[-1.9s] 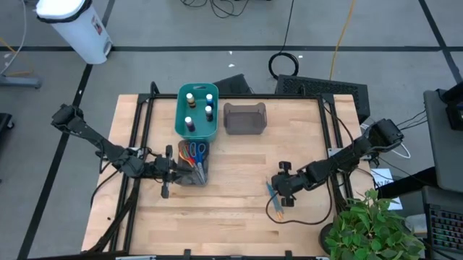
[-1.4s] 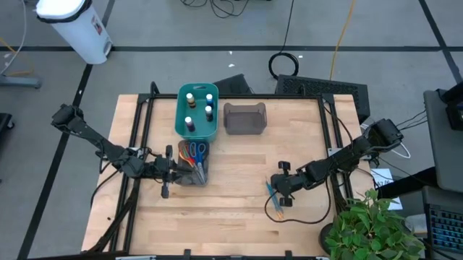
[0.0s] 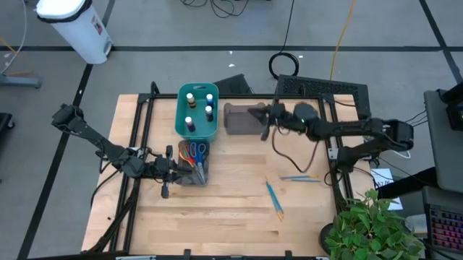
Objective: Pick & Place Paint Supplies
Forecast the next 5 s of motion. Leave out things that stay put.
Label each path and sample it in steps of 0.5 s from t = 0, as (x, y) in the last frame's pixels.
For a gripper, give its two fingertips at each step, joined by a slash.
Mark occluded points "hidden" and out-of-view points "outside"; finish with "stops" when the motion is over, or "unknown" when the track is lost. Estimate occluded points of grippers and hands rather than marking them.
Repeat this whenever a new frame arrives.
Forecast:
blue paintbrush: (258, 121) (252, 120) (246, 124) stops
blue paintbrush: (299, 177) (299, 177) (299, 177) (299, 177) (299, 177) (299, 177) (299, 177) (296, 173) (280, 167) (259, 153) (247, 122)
robot's right gripper: (248, 109)/(248, 109) (243, 106)/(243, 106) (244, 110)/(244, 109) (243, 121)/(247, 111) (273, 161)/(273, 150) (308, 174)/(310, 167) (310, 177)/(312, 172) (310, 175)/(310, 175) (294, 170)/(294, 170) (263, 158)/(263, 158) (253, 129)/(253, 129)

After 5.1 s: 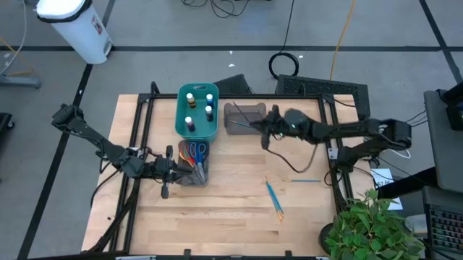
robot's right gripper: (250, 124)/(250, 124) (252, 121)/(252, 121) (255, 123)/(255, 123) (255, 123)/(255, 123) (255, 123)/(255, 123) (254, 124)/(255, 122) (242, 127)/(244, 121) (233, 162)/(233, 151) (262, 182)/(261, 172) (283, 184)/(283, 176) (283, 183)/(283, 179)

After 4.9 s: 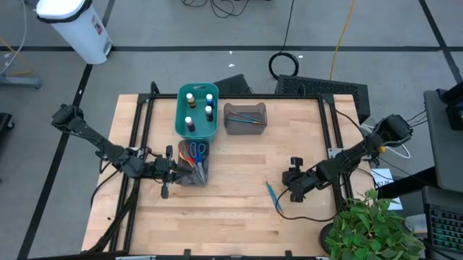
thin blue paintbrush: hidden hidden hidden hidden hidden (255, 157) (254, 143) (254, 152) (256, 159) stops
robot's right gripper: (283, 184)/(283, 178) (282, 182)/(282, 181) (281, 181)/(281, 181) (272, 177)/(272, 177) (253, 167)/(253, 167) (248, 147)/(248, 147) (250, 130)/(250, 130) (252, 140)/(252, 140) (256, 152)/(256, 152) stops

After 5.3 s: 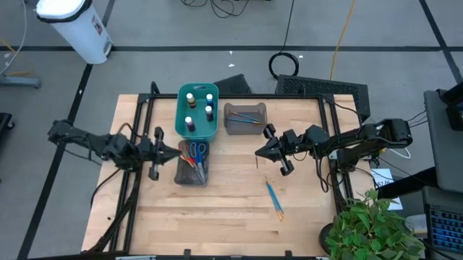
thin blue paintbrush: (257, 160) (257, 160) (257, 160) (257, 160) (255, 158) (254, 150) (256, 139) (253, 129) (247, 120) (241, 122) (239, 123)
robot's left gripper: (182, 153)/(182, 154) (172, 146)/(172, 148) (168, 142)/(168, 144) (180, 153)/(180, 154) (180, 156)/(180, 158) stops
robot's right gripper: (255, 152)/(255, 152) (255, 152)/(255, 152) (255, 152)/(255, 152) (255, 152)/(255, 152) (255, 151)/(255, 151) (251, 140)/(251, 140) (252, 126)/(252, 126) (246, 108)/(246, 108) (241, 99)/(241, 99) (240, 107)/(240, 107) (237, 110)/(240, 105)

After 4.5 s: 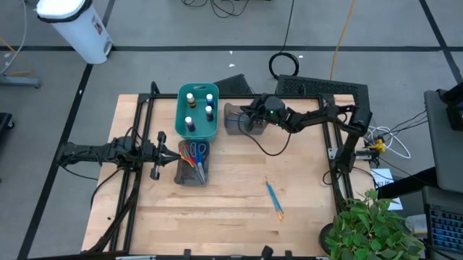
robot's right gripper: (240, 107)/(240, 107) (237, 110)/(240, 105) (250, 149)/(251, 140) (266, 185)/(266, 176) (283, 201)/(282, 198) (273, 202)/(273, 201) (261, 179)/(261, 179) (242, 168)/(242, 166) (259, 169)/(264, 161) (263, 171)/(267, 166) (266, 171)/(268, 168)

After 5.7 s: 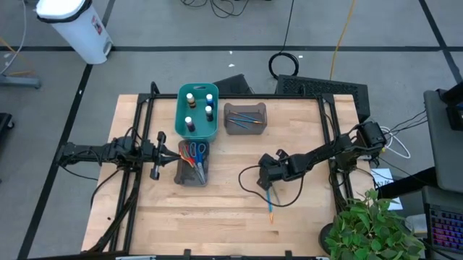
thin blue paintbrush: (273, 189) (270, 184) (259, 179) (255, 189) (264, 204) (254, 191) (246, 140) (248, 115) (250, 116) (250, 120) (250, 123)
robot's right gripper: (267, 168)/(267, 168) (262, 163)/(262, 163) (250, 162)/(250, 162) (242, 174)/(242, 174) (253, 198)/(253, 198) (250, 194)/(250, 194) (239, 124)/(239, 124) (243, 96)/(243, 96) (245, 103)/(245, 103) (248, 106)/(248, 106) (239, 118)/(240, 111)

